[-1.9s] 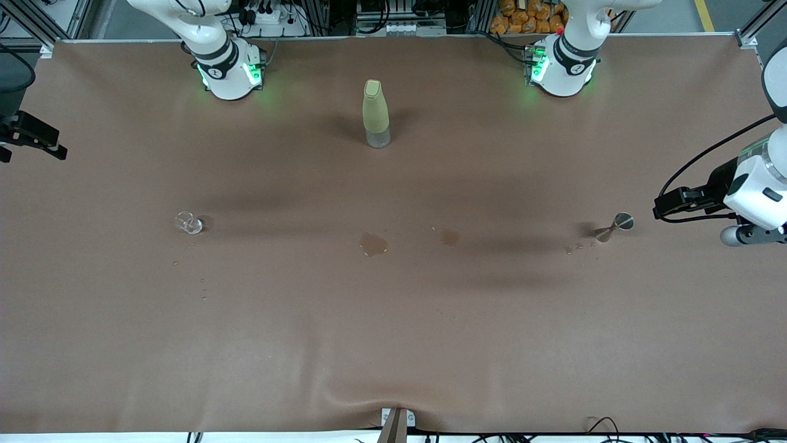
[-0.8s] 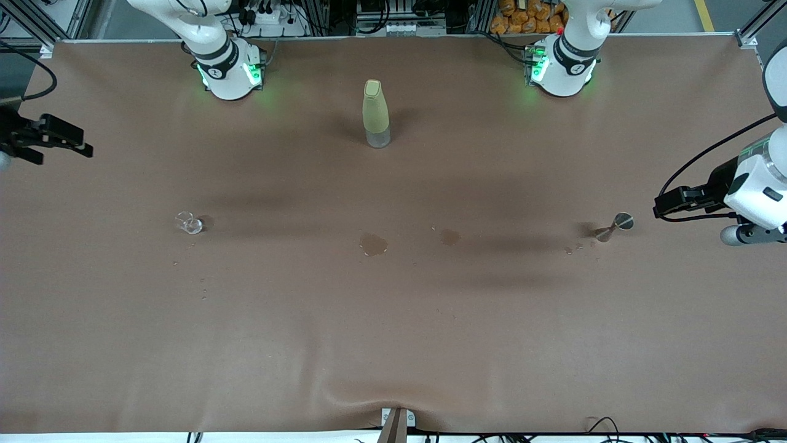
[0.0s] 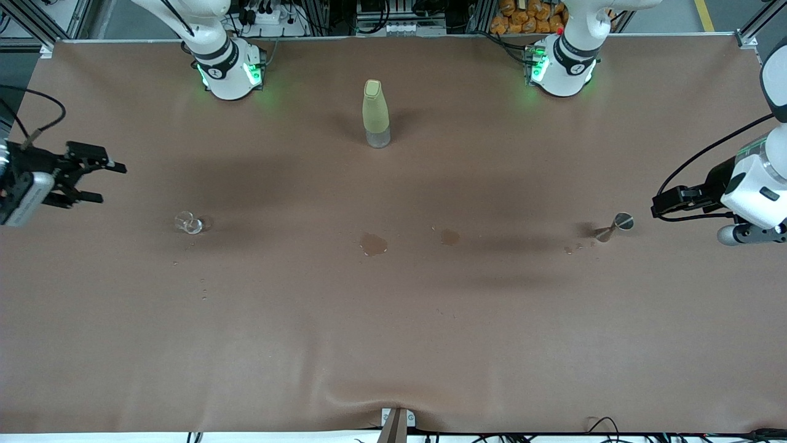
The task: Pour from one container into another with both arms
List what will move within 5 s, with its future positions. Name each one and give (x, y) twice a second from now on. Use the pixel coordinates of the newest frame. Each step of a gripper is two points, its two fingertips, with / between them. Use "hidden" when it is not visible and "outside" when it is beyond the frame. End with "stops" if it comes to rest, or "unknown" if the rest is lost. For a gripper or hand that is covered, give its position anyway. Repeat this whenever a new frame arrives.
robot's left gripper: (655, 214)/(702, 208) (654, 213)/(701, 209) (654, 211)/(701, 209) (650, 208)/(697, 212) (668, 203)/(702, 230) (663, 213)/(680, 250) (657, 216)/(662, 252) (645, 214)/(647, 248) (626, 209)/(628, 241) (616, 214)/(618, 244) (610, 216)/(611, 242)
robot's right gripper: (104, 198)/(126, 171) (124, 218)/(132, 184) (136, 227)/(141, 192) (141, 234)/(146, 202) (159, 239)/(164, 208) (178, 240)/(181, 210) (185, 241)/(188, 211) (189, 240)/(192, 212) (190, 238)/(193, 214) (192, 234)/(194, 217) (192, 232)/(194, 216)

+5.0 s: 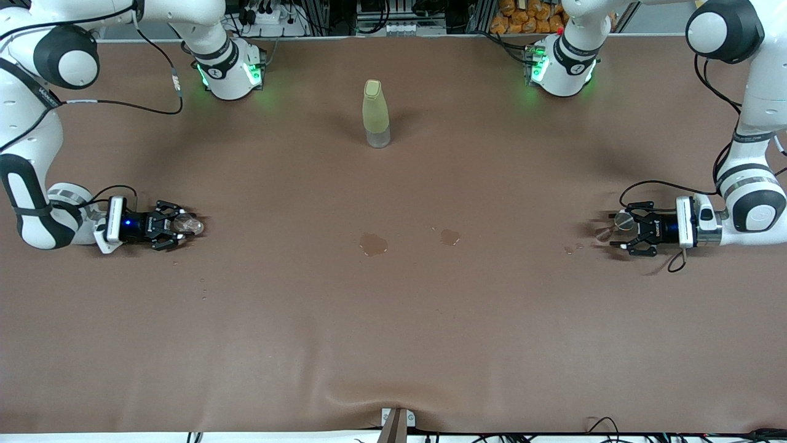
small clear glass: (189, 225) (189, 231) (203, 239) (206, 245) (214, 233) (232, 212) (252, 191) (295, 193) (337, 193) (365, 189) (370, 192)
metal jigger: (615, 228) (615, 228) (615, 228) (614, 230) (588, 234) (544, 238) (500, 242) (447, 238) (402, 230) (374, 226) (370, 226)
robot's left gripper: (610, 216)/(611, 242) (609, 217)/(610, 241) (608, 220)/(608, 239) (607, 227)/(608, 234) (601, 234)/(601, 242) (558, 240)/(558, 248) (495, 241)/(493, 249) (442, 237)/(440, 245) (395, 229)/(394, 236) (369, 224)/(369, 231) (366, 225)/(365, 232)
robot's right gripper: (192, 232)/(194, 216) (194, 237)/(194, 220) (208, 244)/(206, 225) (217, 254)/(216, 234) (210, 243)/(209, 221) (226, 215)/(226, 194) (260, 198)/(260, 178) (303, 204)/(305, 183) (345, 206)/(349, 185) (378, 200)/(384, 180) (387, 199)/(393, 180)

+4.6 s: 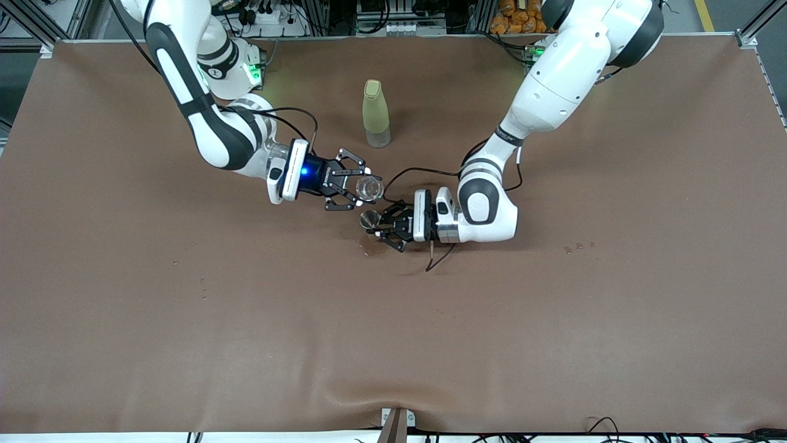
small clear glass: (369, 188) (371, 192) (373, 197) (376, 199) (379, 198) (380, 199) stops
robot's right gripper: (378, 202)/(383, 181) (386, 201)/(392, 181) (380, 211)/(387, 193) (381, 211)/(387, 195) (383, 210)/(389, 195) (386, 209)/(391, 195) (386, 211)/(390, 199) (386, 213)/(390, 202) stops

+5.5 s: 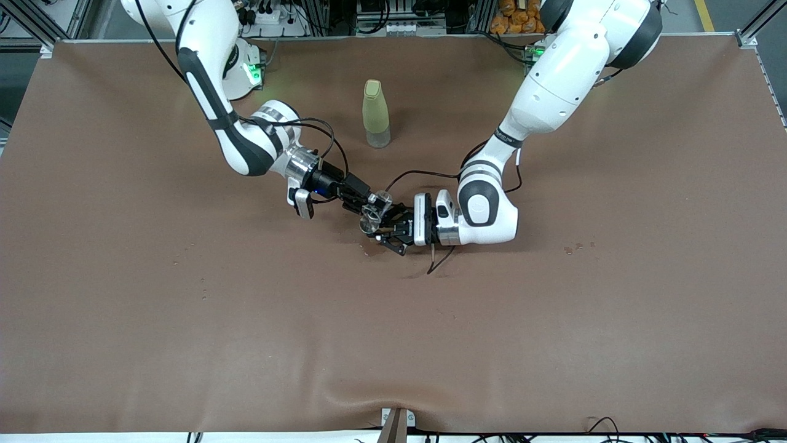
small clear glass: (378, 206) (376, 207) (375, 207) (375, 207) (375, 207) (375, 207) (374, 207) (374, 206) (352, 216) (289, 219) (220, 221)
metal jigger: (370, 229) (370, 229) (370, 229) (370, 229) (370, 229) (370, 229) (370, 229) (371, 230) (383, 242) (428, 242) (478, 240)
robot's left gripper: (367, 227)/(367, 235) (367, 227)/(367, 235) (367, 227)/(367, 235) (367, 227)/(367, 235) (367, 227)/(367, 235) (367, 227)/(367, 235) (368, 227)/(367, 235) (368, 228)/(368, 235) (378, 240)/(379, 248) (408, 251)/(408, 259) (461, 244)/(461, 252)
robot's right gripper: (384, 216)/(386, 208) (383, 217)/(384, 210) (382, 217)/(383, 211) (383, 216)/(383, 211) (383, 216)/(383, 212) (383, 215)/(382, 212) (383, 215)/(381, 212) (382, 215)/(381, 211) (364, 225)/(365, 217) (294, 240)/(296, 225) (212, 233)/(214, 214)

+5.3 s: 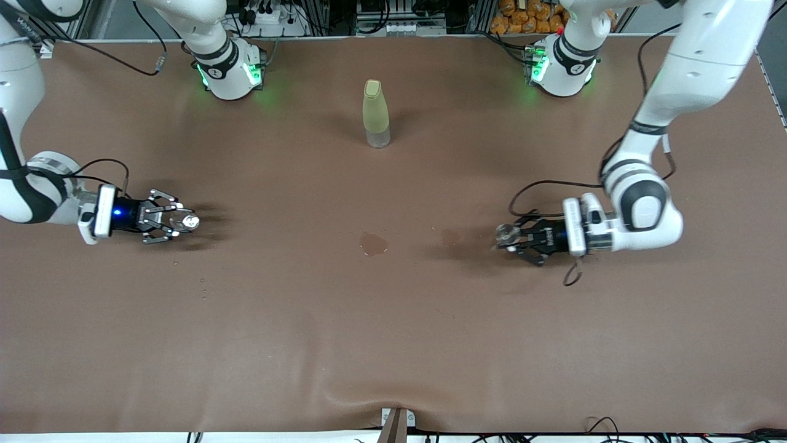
metal jigger: (503, 239) (546, 232) (590, 226) stops
robot's left gripper: (497, 237)/(497, 246) (560, 224)/(561, 232) (587, 221)/(589, 229) (586, 226)/(587, 233) (585, 226)/(587, 234) (585, 221)/(589, 238) (602, 218)/(608, 250) (642, 226)/(646, 260) (680, 213)/(689, 251) (677, 204)/(696, 240) (675, 209)/(710, 228)
robot's right gripper: (190, 231)/(193, 213) (187, 227)/(189, 210) (179, 226)/(183, 205) (164, 238)/(169, 206) (123, 249)/(124, 213) (102, 261)/(111, 223) (90, 262)/(112, 230) (92, 245)/(120, 222) (105, 216)/(140, 203) (49, 190)/(95, 182) (29, 159)/(77, 157)

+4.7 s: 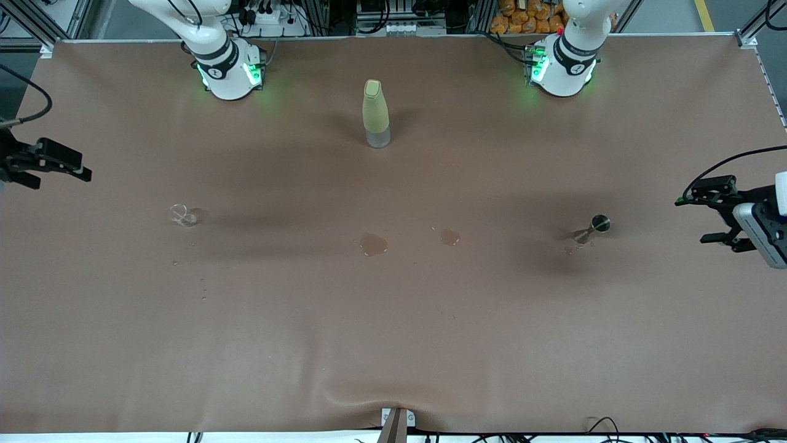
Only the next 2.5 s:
robot's left gripper: (678, 204)/(702, 237) (666, 212)/(706, 224) (641, 221)/(684, 216) (637, 223)/(679, 216) (634, 231)/(675, 222) (636, 240)/(677, 230)
robot's right gripper: (41, 184)/(89, 177) (27, 160)/(75, 158) (26, 158)/(73, 157) outside/(47, 146) outside/(40, 141) outside/(37, 139)

